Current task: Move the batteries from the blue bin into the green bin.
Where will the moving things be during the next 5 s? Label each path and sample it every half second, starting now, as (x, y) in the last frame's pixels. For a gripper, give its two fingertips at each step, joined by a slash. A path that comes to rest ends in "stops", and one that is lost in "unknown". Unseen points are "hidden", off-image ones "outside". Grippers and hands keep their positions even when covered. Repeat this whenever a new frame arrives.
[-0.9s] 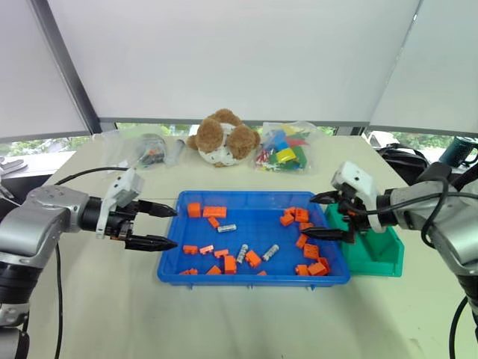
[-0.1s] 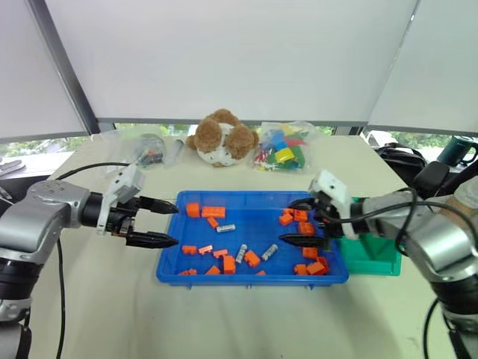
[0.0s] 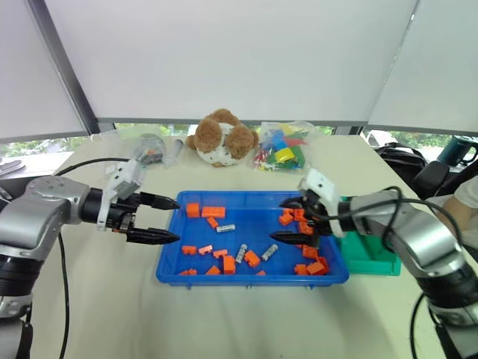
silver battery: (226, 228) (225, 228) (219, 229) (216, 230) (255, 203) (331, 207) (346, 230) (348, 236) hidden hidden hidden
left gripper: (180, 206)/(181, 238) (178, 205)/(179, 236) (175, 205)/(178, 236) (174, 206)/(178, 237) (176, 211)/(181, 241) (189, 213)/(192, 244) (191, 213)/(194, 244) (191, 213)/(194, 243) (187, 212)/(191, 244) stops
right gripper: (279, 206)/(269, 236) (244, 213)/(234, 240) (227, 215)/(218, 240) (220, 221)/(214, 236) (256, 199)/(253, 205) (333, 205)/(329, 211) (352, 196)/(337, 218) (284, 204)/(277, 235) (242, 225)/(245, 258) (229, 232)/(235, 264) (226, 234)/(232, 262)

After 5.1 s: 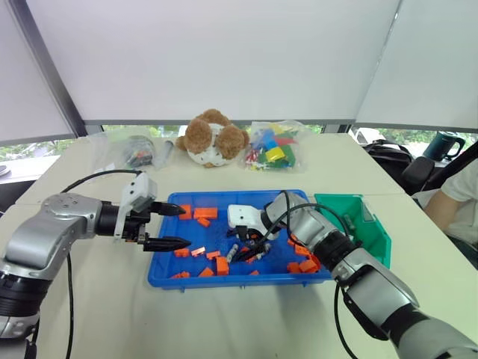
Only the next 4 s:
silver battery: (232, 253) (226, 252) (306, 185) (348, 245) (349, 256) (346, 255) (347, 256) stops
silver battery: (263, 251) (263, 251) (269, 251) (267, 251) (269, 251) (267, 251) (267, 251) (267, 249) (330, 182)
orange square brick: (248, 255) (251, 255) (260, 252) (257, 251) (260, 252) (258, 251) (258, 252) (246, 233) (246, 233)
left gripper: (186, 212)/(191, 243) (186, 211)/(192, 242) (188, 212)/(194, 242) (196, 209)/(200, 240) stops
right gripper: (226, 235)/(232, 261) (229, 248)/(229, 254) (311, 185)/(310, 190) (361, 210)/(350, 227) (296, 200)/(295, 234) (269, 234)/(279, 266) (258, 233)/(269, 263) (267, 245)/(269, 251) (334, 180)/(332, 187)

